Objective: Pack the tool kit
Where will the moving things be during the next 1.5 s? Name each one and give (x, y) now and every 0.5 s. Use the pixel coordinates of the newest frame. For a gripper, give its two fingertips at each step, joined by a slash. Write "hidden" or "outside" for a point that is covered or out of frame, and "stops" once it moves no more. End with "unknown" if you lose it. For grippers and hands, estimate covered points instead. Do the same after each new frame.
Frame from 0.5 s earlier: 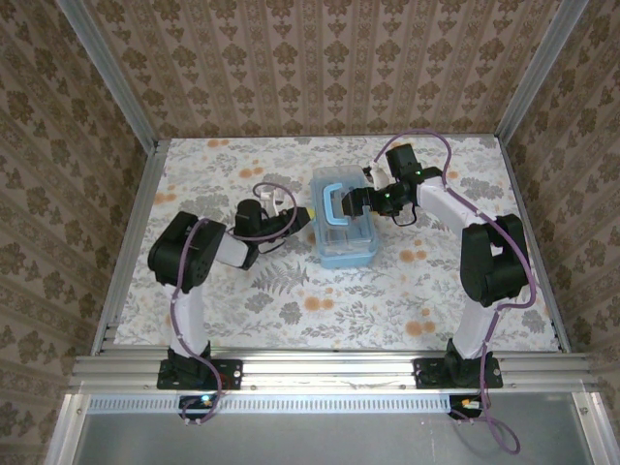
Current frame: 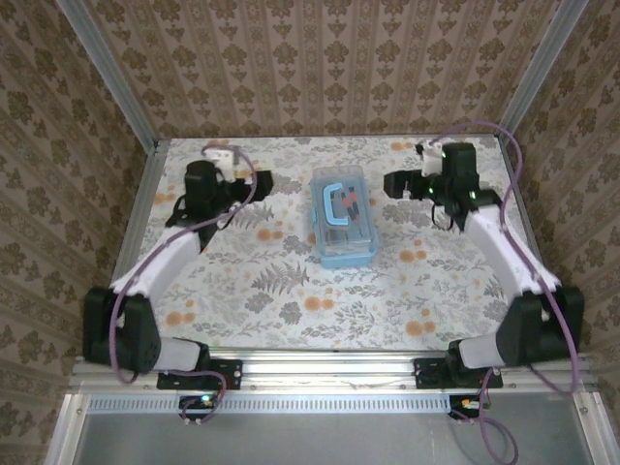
robot's left gripper: (239, 173)/(269, 174) (179, 226)/(215, 222) stops
robot's right gripper: (387, 179)/(418, 176) (420, 223)/(454, 225) (414, 214)/(447, 215) (413, 214)/(446, 214)

